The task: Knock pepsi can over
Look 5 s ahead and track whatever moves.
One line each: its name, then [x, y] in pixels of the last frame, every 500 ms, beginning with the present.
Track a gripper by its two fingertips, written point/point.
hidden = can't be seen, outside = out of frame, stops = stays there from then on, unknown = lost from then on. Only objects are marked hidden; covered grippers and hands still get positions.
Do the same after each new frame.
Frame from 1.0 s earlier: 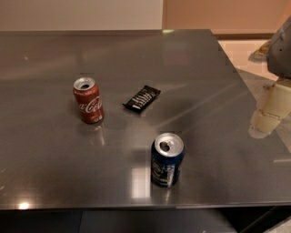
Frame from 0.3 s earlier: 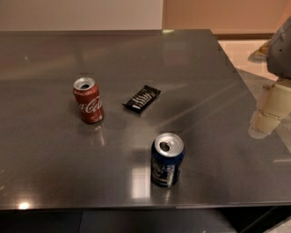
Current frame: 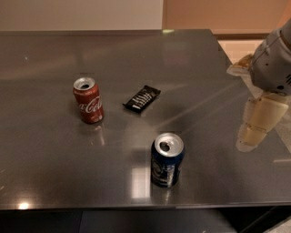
blue Pepsi can: [167, 160] [167, 160] [167, 160] [167, 160] [167, 160] [167, 160] [167, 160] [169, 153] [178, 137] [192, 119] [199, 116]
robot gripper: [228, 71]/[242, 149] [202, 87]/[228, 166] [186, 97]/[220, 178] [174, 104]/[209, 185] [164, 108]/[198, 188] [158, 117]/[191, 188] [156, 129]/[178, 180] [159, 130]/[173, 168] [168, 115]/[181, 149] [183, 95]/[193, 128] [188, 92]/[198, 125]

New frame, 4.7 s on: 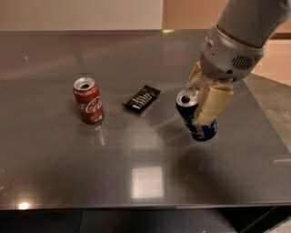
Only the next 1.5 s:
blue Pepsi can: [196, 115] [200, 116] [201, 121] [200, 126]
robot gripper: [187, 91]/[196, 123] [189, 93]/[199, 126] [186, 99]/[199, 132] [184, 104]/[198, 137]

